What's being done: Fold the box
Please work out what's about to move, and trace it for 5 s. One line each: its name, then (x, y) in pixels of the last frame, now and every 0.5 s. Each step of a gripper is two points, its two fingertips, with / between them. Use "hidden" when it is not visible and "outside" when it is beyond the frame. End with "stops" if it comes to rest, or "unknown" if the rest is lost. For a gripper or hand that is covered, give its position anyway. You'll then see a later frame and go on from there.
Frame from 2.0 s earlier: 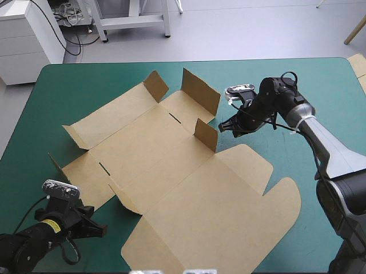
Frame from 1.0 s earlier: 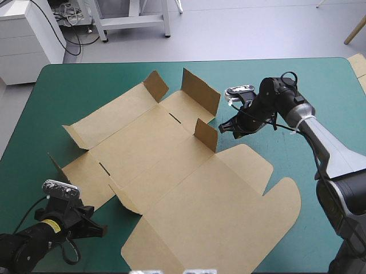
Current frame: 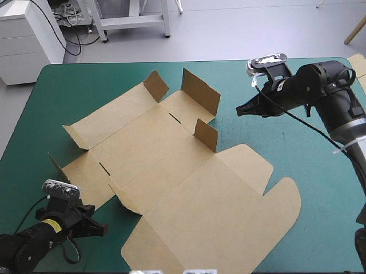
right gripper: (262, 116)/(266, 112) (258, 120)/(256, 107) (253, 123)/(248, 103) (247, 121)/(242, 101) (235, 117)/(230, 98) (223, 119)/(220, 102) (210, 130)/(213, 117) (204, 136)/(209, 125) (205, 134)/(210, 126) (206, 132)/(210, 127) (195, 130)/(196, 125)

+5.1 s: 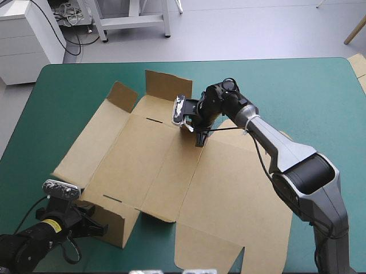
brown cardboard box: (181, 179) (170, 190) stops
left gripper: (89, 205)/(93, 208) (89, 205)/(93, 208) (89, 205)/(93, 208) (89, 205)/(93, 208) (89, 205)/(93, 208) (89, 206)/(93, 208) (88, 204)/(92, 206) (83, 164)/(87, 166) (31, 126)/(36, 132) outside outside
right gripper: (192, 129)/(193, 125) (173, 142)/(174, 138) (172, 142)/(173, 137) (175, 136)/(176, 122) (240, 107)/(249, 96) (319, 136)/(320, 113) (323, 190)/(318, 174) (323, 192)/(317, 176) (323, 191)/(317, 175) stops

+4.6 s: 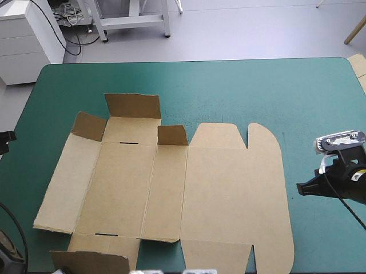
brown cardboard box: (169, 191) (169, 191) (169, 191) (169, 191) (170, 191) (171, 189) (170, 183) (181, 168) (186, 174) (202, 180) (208, 182)
left gripper: outside outside (48, 184)/(62, 185) (61, 192)/(78, 192) (69, 195)/(81, 195) (74, 193)/(78, 194) (75, 181)/(79, 183) (96, 128)/(99, 130) (141, 99)/(143, 101) (171, 101)/(173, 104) (181, 104)/(183, 107)
right gripper: (323, 189)/(318, 172) (323, 189)/(318, 172) (323, 189)/(318, 172) (323, 189)/(318, 172) (323, 189)/(318, 172) (323, 189)/(318, 172) (323, 189)/(318, 172) (323, 189)/(318, 172) (323, 189)/(318, 172) (323, 189)/(318, 172) (315, 181)/(309, 163)

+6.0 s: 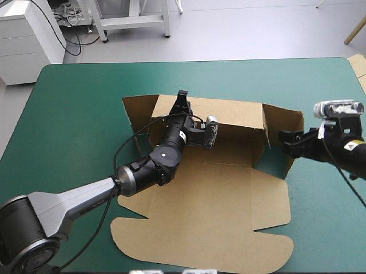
right gripper: (288, 155)/(280, 135) (290, 99)/(290, 78) (275, 107)/(281, 90) (274, 122)/(279, 106) (267, 145)/(272, 132) (255, 155)/(259, 147) (247, 156)/(245, 146) (243, 155)/(239, 144) (244, 152)/(246, 142) (246, 148)/(252, 140) (247, 146)/(255, 140)

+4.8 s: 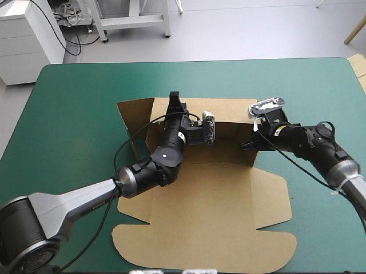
brown cardboard box: (202, 183) (202, 183) (200, 185) (208, 191) (211, 182) (209, 175) (209, 175) (209, 175) (211, 176) (217, 180) (216, 164)
left gripper: (178, 106)/(179, 110) (182, 103)/(183, 114) (202, 101)/(199, 116) (147, 82)/(149, 100) (65, 100)/(91, 109) (46, 111)/(70, 117) (33, 122)/(53, 125) (41, 126)/(56, 130) (47, 129)/(59, 133) (52, 130)/(62, 135) (76, 123)/(83, 125)
right gripper: (247, 146)/(256, 139) (248, 145)/(254, 141) (250, 137)/(255, 135) (250, 130)/(255, 127) (245, 115)/(251, 114) (248, 107)/(257, 105) (252, 104)/(264, 101) (247, 117)/(258, 113) (245, 123)/(255, 119) (248, 119)/(254, 117) (256, 105)/(261, 103)

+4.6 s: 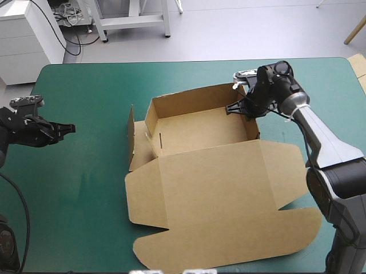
brown cardboard box: (218, 180) (215, 160) (214, 155) (196, 157) (173, 172) (174, 179) (170, 185) (168, 187) (172, 188) (178, 190) (184, 192)
left gripper: (53, 131)/(63, 135) (82, 120)/(89, 122) (105, 120)/(109, 122) (112, 112)/(115, 114) (116, 111)/(118, 115) (120, 130)/(123, 133) (102, 145)/(112, 146) (97, 149)/(109, 149) (104, 148)/(113, 149) (119, 142)/(126, 143) (133, 135)/(138, 137)
right gripper: (248, 119)/(253, 117) (258, 101)/(263, 99) (259, 96)/(264, 95) (238, 100)/(244, 98) (208, 112)/(213, 110) (201, 117)/(206, 115) (196, 124)/(201, 122) (197, 127)/(202, 125) (203, 130)/(208, 129) (215, 133)/(220, 131) (226, 135)/(231, 134)

